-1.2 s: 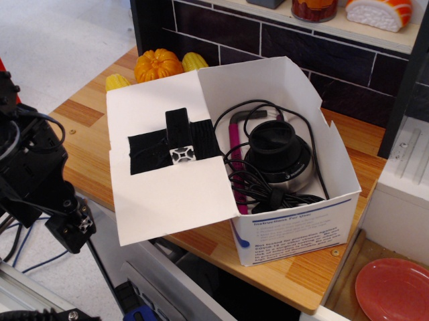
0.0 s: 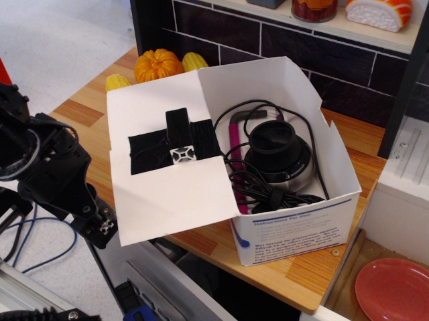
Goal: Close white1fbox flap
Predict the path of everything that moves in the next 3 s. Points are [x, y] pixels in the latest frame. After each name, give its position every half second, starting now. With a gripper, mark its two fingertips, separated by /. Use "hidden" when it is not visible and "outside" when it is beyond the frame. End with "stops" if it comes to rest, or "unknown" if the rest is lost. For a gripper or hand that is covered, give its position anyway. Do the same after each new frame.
white cardboard box flap: [166, 156] [171, 144] [184, 127] [220, 117] [264, 112] [269, 122] [275, 132]
black robot gripper: [61, 219]/[102, 248] [60, 189]/[104, 221] [75, 141]/[120, 182] [137, 108]/[184, 152] [214, 88]/[265, 130] [238, 115]/[290, 152] [262, 141]/[314, 175]

